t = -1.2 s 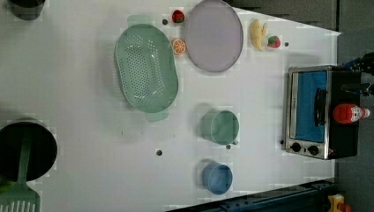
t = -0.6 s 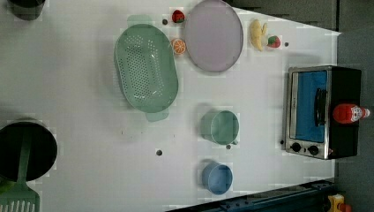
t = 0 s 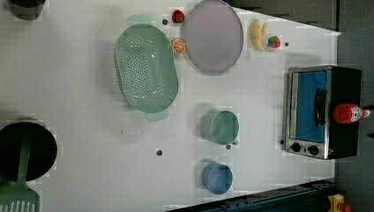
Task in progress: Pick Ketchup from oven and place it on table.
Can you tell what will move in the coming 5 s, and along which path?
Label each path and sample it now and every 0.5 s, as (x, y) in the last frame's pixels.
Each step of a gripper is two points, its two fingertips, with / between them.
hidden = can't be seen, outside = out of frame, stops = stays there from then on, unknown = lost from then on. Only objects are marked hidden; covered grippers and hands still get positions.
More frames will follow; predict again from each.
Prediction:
red ketchup bottle: (349, 114) (349, 114) (350, 114) (352, 116) (351, 111) (345, 99) (324, 96) (269, 113) (250, 111) (247, 107) (245, 103)
black two-finger gripper: (362, 108)/(372, 130) (360, 106)/(370, 129) (364, 99)/(363, 125) (356, 105)/(353, 129) (353, 103)/(355, 121) (347, 93)/(352, 113) (325, 89)/(332, 111) (268, 106)/(274, 123) (249, 104)/(255, 120) (253, 96)/(259, 117) (280, 86)/(286, 112)

